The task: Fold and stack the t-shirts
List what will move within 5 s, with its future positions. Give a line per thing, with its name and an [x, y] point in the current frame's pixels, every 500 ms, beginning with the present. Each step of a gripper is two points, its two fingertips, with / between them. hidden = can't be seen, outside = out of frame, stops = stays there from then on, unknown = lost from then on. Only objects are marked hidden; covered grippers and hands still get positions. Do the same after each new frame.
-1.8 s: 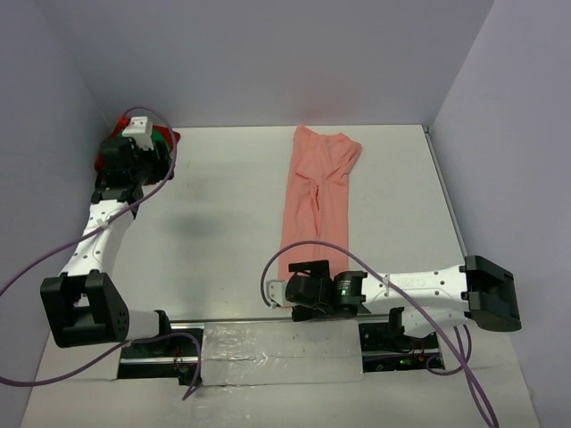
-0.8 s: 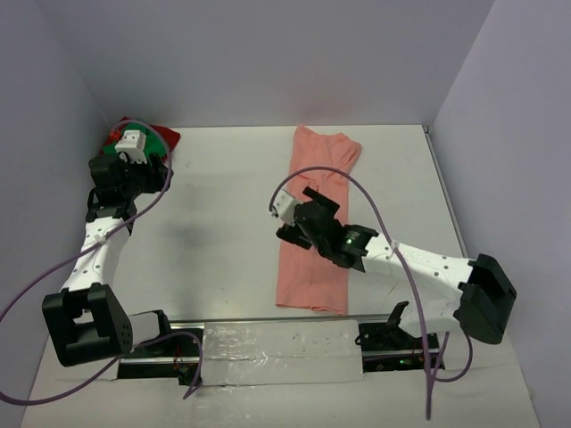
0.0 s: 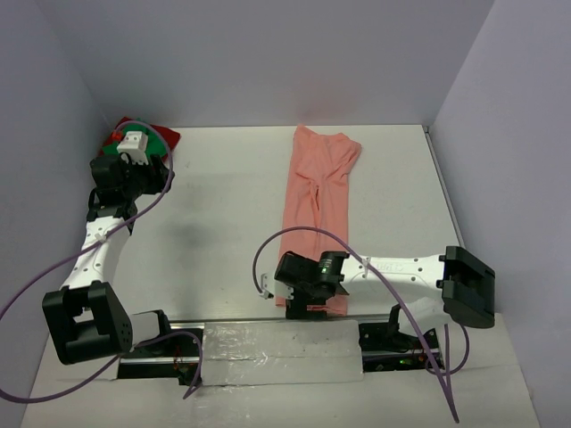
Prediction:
salmon pink t-shirt: [317, 218] [317, 218] [317, 218] [317, 218] [317, 218] [317, 218] [317, 218] [317, 218] [318, 207] [319, 197] [319, 193]
robot's right gripper: [314, 312]/[312, 280] [306, 317]/[304, 286] [314, 317]/[314, 287] [316, 303]/[316, 302] [315, 311]/[315, 298] [309, 311]/[309, 295] [310, 309]/[310, 294] [310, 296]/[310, 296] [305, 267]/[305, 267] [315, 234]/[315, 234] [319, 215]/[319, 215]

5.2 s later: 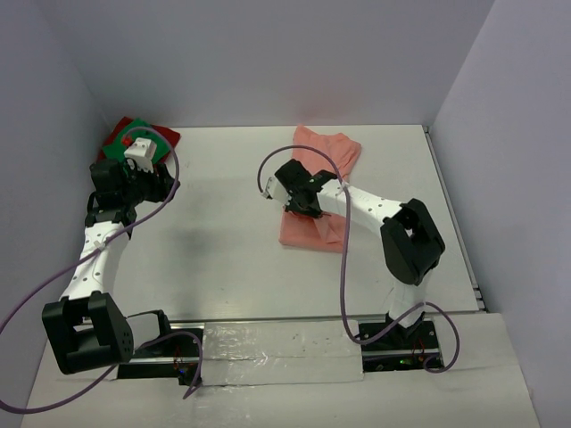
salmon pink t-shirt: [319, 191] [319, 186] [319, 186] [319, 186] [319, 186] [319, 186] [320, 185] [323, 180] [312, 208] [301, 213] [300, 200]
robot's left gripper: [163, 178]/[179, 182] [163, 178]/[179, 182] [165, 179]/[181, 183] [166, 182]/[182, 186] [166, 183]/[182, 187] [166, 185]/[182, 190] [165, 185]/[181, 190] [166, 187]/[182, 192] [166, 188]/[182, 194] [169, 192]/[184, 198] [169, 194]/[185, 200]
robot's right gripper: [317, 207]/[317, 207] [323, 189]/[323, 189] [319, 194]/[328, 177] [309, 202]/[319, 187] [325, 255]/[328, 237] [319, 244]/[322, 227] [315, 239]/[318, 223] [323, 224]/[323, 224] [305, 264]/[305, 264] [304, 235]/[304, 235] [299, 184]/[299, 184]

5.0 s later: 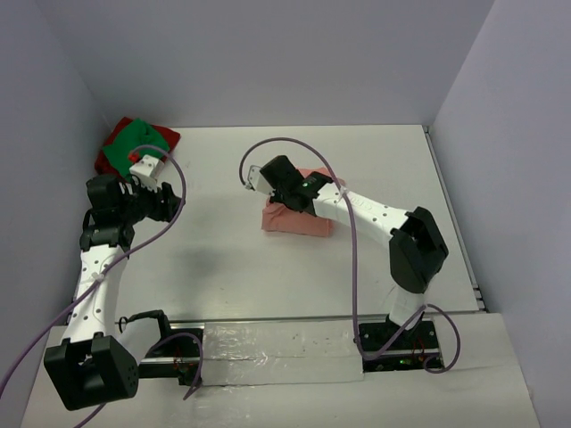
salmon pink t-shirt: [301, 202] [297, 185] [316, 166] [319, 165] [319, 165] [319, 165] [319, 165] [317, 165] [312, 164] [280, 166] [277, 167]
robot's left gripper: [169, 193]/[185, 200] [169, 194]/[184, 201] [172, 195]/[188, 203] [173, 199]/[189, 207] [197, 178]/[202, 181] [289, 164]/[293, 167] [319, 152]/[327, 158] [325, 158]/[336, 166] [305, 167]/[322, 176] [272, 165]/[292, 171] [270, 145]/[293, 154]
robot's right gripper: [301, 189]/[301, 189] [302, 163]/[302, 163] [335, 152]/[347, 133] [326, 150]/[340, 138] [349, 155]/[349, 155] [384, 157]/[411, 150] [378, 176]/[410, 165] [381, 176]/[414, 166] [384, 177]/[417, 167] stops

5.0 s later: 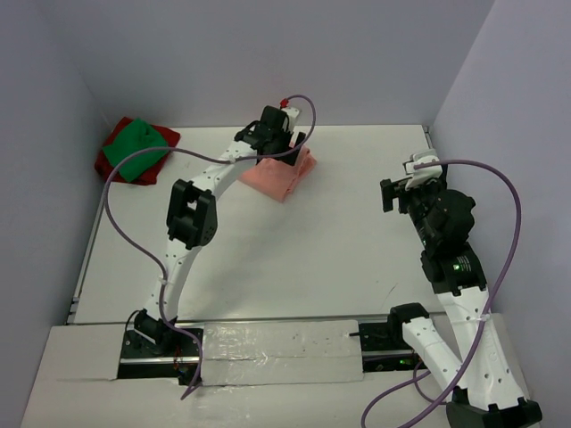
salmon pink t-shirt: [277, 167] [275, 167] [276, 168] [285, 173] [275, 171] [222, 156] [214, 154] stops
robot's left gripper: [271, 149]/[294, 159] [256, 126]/[280, 135] [256, 167]/[276, 173] [272, 176]/[275, 176] [266, 174]/[267, 174] [204, 157]/[205, 157] [210, 141]/[211, 141] [194, 144]/[210, 147] [203, 150]/[226, 154] [193, 94]/[220, 97] [205, 160]/[227, 161]

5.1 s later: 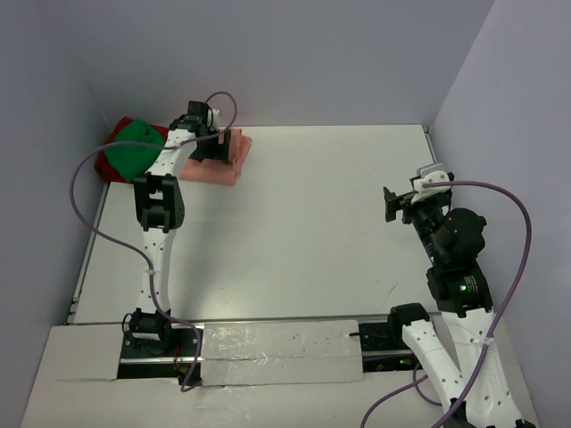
salmon pink t-shirt: [214, 156] [212, 157] [213, 156] [212, 150] [213, 163] [214, 165] [213, 165] [214, 165] [214, 165] [203, 166] [180, 177]
robot's left gripper: [204, 161]/[227, 162] [210, 164]/[214, 164] [213, 165]/[216, 165] [200, 131]/[203, 132] [203, 152]/[221, 155] [215, 175]/[236, 182] [199, 118]/[225, 124] [204, 153]/[226, 155] [214, 163]/[234, 164] [198, 167]/[218, 166] [173, 178]/[195, 174]

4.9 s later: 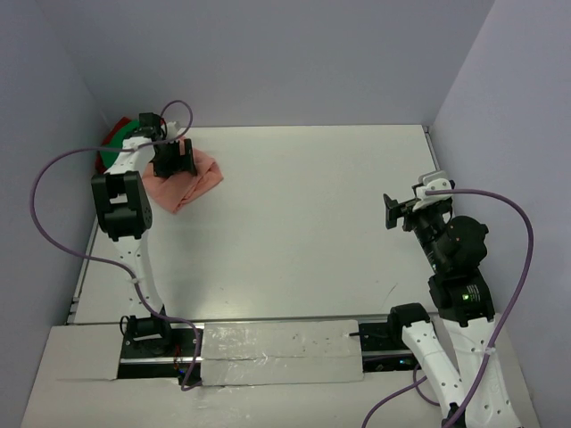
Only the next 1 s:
robot's left gripper: [174, 178]/[195, 174] [173, 178]/[194, 175] [183, 168]/[205, 167]

